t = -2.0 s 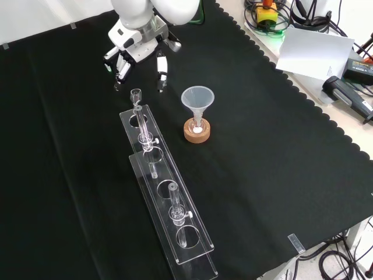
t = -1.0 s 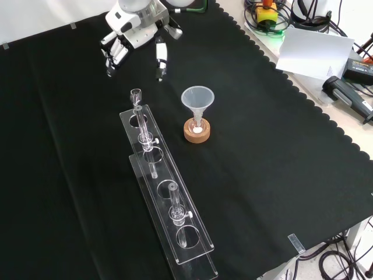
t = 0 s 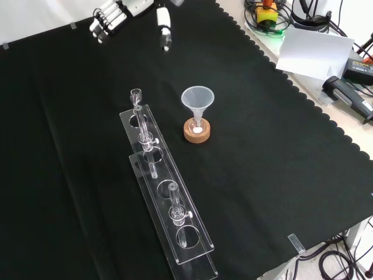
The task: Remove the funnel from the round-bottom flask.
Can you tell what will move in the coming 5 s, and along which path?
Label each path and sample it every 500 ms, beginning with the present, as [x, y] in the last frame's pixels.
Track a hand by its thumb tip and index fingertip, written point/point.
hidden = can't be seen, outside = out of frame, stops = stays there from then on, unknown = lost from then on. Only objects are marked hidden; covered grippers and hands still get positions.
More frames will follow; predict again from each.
white five-fingered robot hand: [166, 50]/[100, 41] [184, 43]/[117, 36] [202, 36]/[134, 31] [220, 29]/[151, 26] [222, 43]/[155, 43] [226, 60]/[161, 62] [237, 64]/[171, 66] [242, 75]/[177, 79] [242, 86]/[177, 91] [240, 97]/[177, 101] [242, 99]/[179, 104]

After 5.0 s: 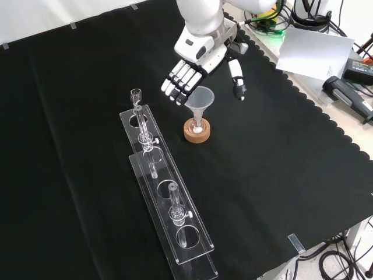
white five-fingered robot hand: [242, 99]/[179, 104] [235, 102]/[173, 104] [227, 99]/[165, 97] [226, 100]/[164, 98] [227, 105]/[166, 103] [225, 104]/[166, 100] [223, 103]/[164, 99] [222, 104]/[165, 100] [221, 104]/[167, 102] [221, 105]/[170, 103] [220, 106]/[171, 104]

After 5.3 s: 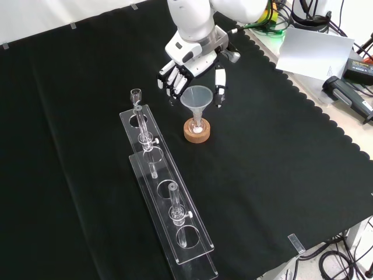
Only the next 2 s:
translucent plastic funnel: [196, 102] [195, 100] [195, 98] [195, 95] [193, 88]
white five-fingered robot hand: [219, 107]/[172, 104] [217, 105]/[171, 102] [218, 103]/[171, 101] [218, 99]/[169, 97] [216, 93]/[167, 91]

